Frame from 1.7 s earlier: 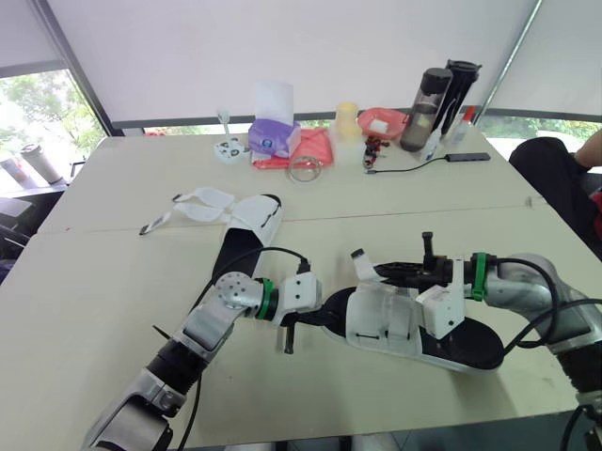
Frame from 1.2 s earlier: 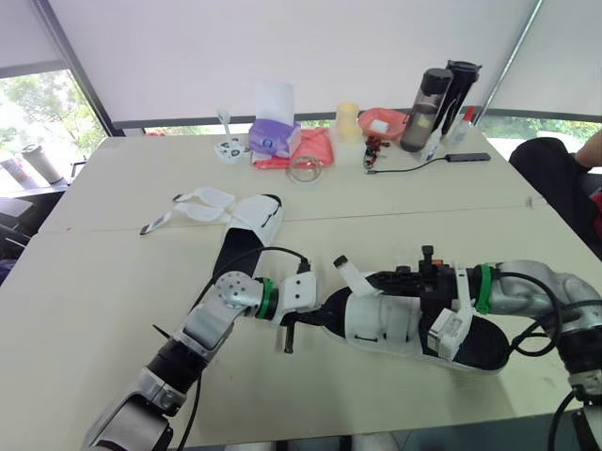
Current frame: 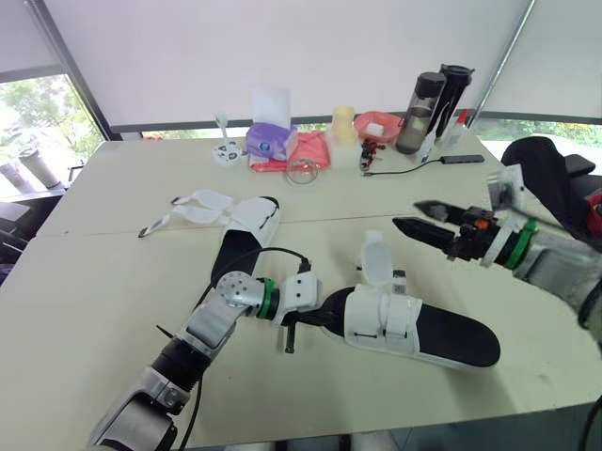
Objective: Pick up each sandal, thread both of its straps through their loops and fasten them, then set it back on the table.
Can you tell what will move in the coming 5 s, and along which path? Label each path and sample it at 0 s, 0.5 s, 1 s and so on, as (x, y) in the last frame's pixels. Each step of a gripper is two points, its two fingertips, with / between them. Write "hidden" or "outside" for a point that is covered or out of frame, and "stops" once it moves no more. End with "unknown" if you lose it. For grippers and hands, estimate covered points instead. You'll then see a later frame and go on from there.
left gripper: (354, 319)/(352, 322) (355, 318)/(353, 322) (356, 318)/(354, 322) (357, 318)/(356, 321) (358, 318)/(356, 321) (358, 318)/(356, 322) (358, 320)/(356, 324) (362, 330)/(360, 333) (368, 338)/(366, 341) stops
right gripper: (391, 220)/(413, 204) (382, 217)/(397, 207) (372, 214)/(381, 211) (362, 219)/(366, 219) (357, 259)/(360, 249) (374, 314)/(378, 277) (419, 336)/(438, 292) (404, 428)/(410, 379) (392, 402)/(402, 360) (379, 400)/(394, 364) (368, 379)/(376, 370)

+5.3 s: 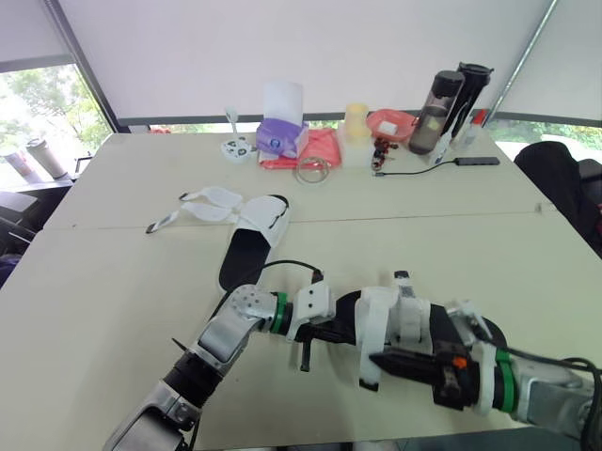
right gripper: (368, 356)/(373, 355) (379, 295)/(384, 296) (383, 307)/(388, 307) (373, 312)/(378, 312) (371, 310)/(376, 310) (371, 313)/(376, 313) (370, 322)/(374, 321) (374, 323)/(379, 322) (379, 324)/(384, 323) (377, 323)/(384, 319) (366, 320)/(379, 308)

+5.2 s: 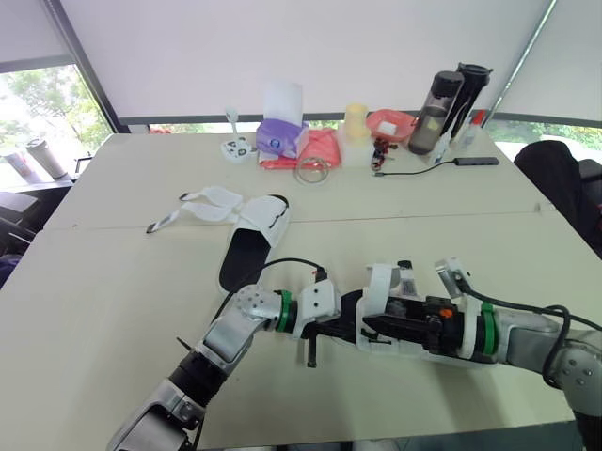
right gripper: (361, 319)/(376, 303) (368, 314)/(377, 311) (373, 314)/(378, 314) (368, 321)/(373, 320) (370, 322)/(375, 321) (374, 331)/(378, 328) (373, 352)/(382, 331) (386, 382)/(398, 337) (382, 390)/(396, 355) (366, 378)/(382, 353) (357, 360)/(372, 346)

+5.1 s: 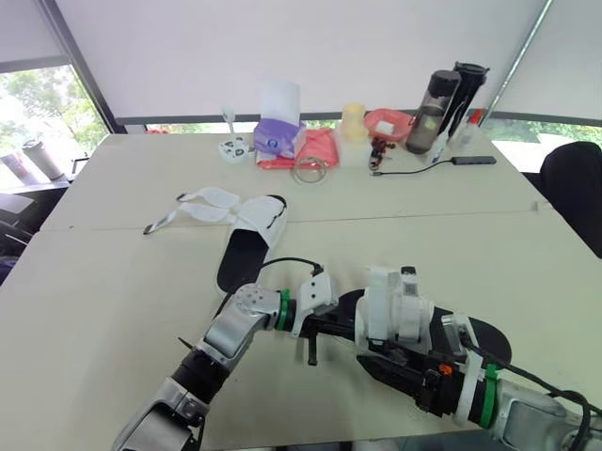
white and black strapped sandal: (417, 331) (420, 335) (420, 338) (421, 340) (421, 339) (421, 337) (421, 335) (421, 335) (424, 331) (422, 322) (421, 318)
right gripper: (356, 357)/(370, 345) (365, 358)/(369, 354) (363, 394)/(367, 389) outside outside outside (354, 390)/(375, 372) (360, 401)/(367, 399) (365, 353)/(370, 353) (363, 314)/(368, 315) (364, 297)/(370, 292)

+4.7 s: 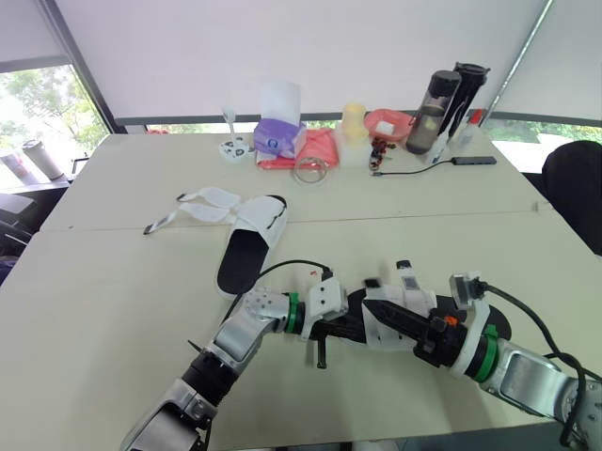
white and black strapped sandal: (420, 319) (421, 318) (422, 318) (422, 318) (421, 315) (418, 308) stops
left gripper: (383, 331)/(381, 336) (383, 330)/(381, 336) (384, 329)/(382, 335) (384, 329)/(382, 335) (383, 327)/(381, 333) (380, 322)/(379, 328) (381, 322)/(379, 327) (382, 322)/(380, 328) (374, 319)/(372, 324) (360, 313)/(357, 317) (330, 306)/(328, 309)
right gripper: (362, 301)/(367, 302) (364, 295)/(372, 286) (367, 290)/(377, 270) (368, 286)/(375, 274) (368, 280)/(372, 276) (369, 266)/(373, 264) (372, 268)/(374, 264) (376, 274)/(375, 268) (388, 284)/(389, 278) (405, 298)/(411, 291) (414, 303)/(425, 299)

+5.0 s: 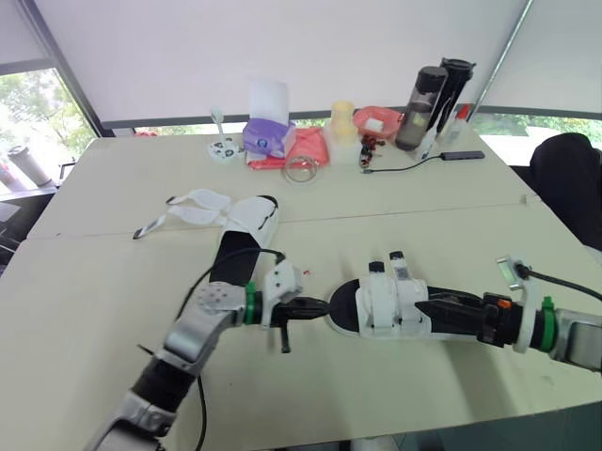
white and black strapped sandal: (414, 307) (414, 307) (420, 272) (438, 273) (456, 274) (469, 276) (469, 276) (471, 277) (479, 280) stops
left gripper: (330, 306)/(328, 309) (309, 306)/(308, 309) (308, 308)/(306, 310) (316, 302)/(314, 305) (323, 297)/(322, 299) (323, 289)/(321, 291) (296, 269)/(288, 267) (263, 257)/(240, 239) (243, 233)/(222, 197) (256, 219)/(246, 198) (263, 215)/(263, 206)
right gripper: (414, 303)/(425, 299) (383, 295)/(394, 299) (398, 254)/(404, 261) (422, 242)/(427, 245) (446, 231)/(451, 229) (459, 244)/(465, 237) (432, 294)/(447, 291) (364, 319)/(376, 300) (329, 285)/(352, 266) (331, 276)/(355, 260) (340, 269)/(365, 254)

